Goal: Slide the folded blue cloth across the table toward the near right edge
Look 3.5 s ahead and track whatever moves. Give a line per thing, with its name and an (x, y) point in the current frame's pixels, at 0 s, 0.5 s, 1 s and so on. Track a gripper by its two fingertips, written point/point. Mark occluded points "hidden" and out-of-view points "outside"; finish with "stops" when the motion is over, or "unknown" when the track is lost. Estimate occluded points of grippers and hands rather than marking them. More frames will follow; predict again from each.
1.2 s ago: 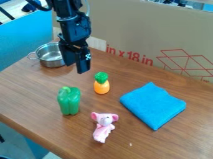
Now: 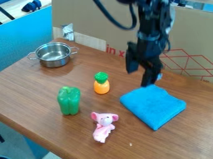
folded blue cloth: (153, 105) (153, 105) (157, 108) (172, 121) (177, 141) (172, 144) (167, 146) (162, 148)
black robot gripper: (146, 86)/(131, 72) (152, 102)/(135, 88) (160, 108)/(138, 98) (176, 121)/(152, 110) (181, 144)/(156, 129) (174, 139)/(151, 121) (167, 134)/(146, 113) (160, 128)/(141, 105)

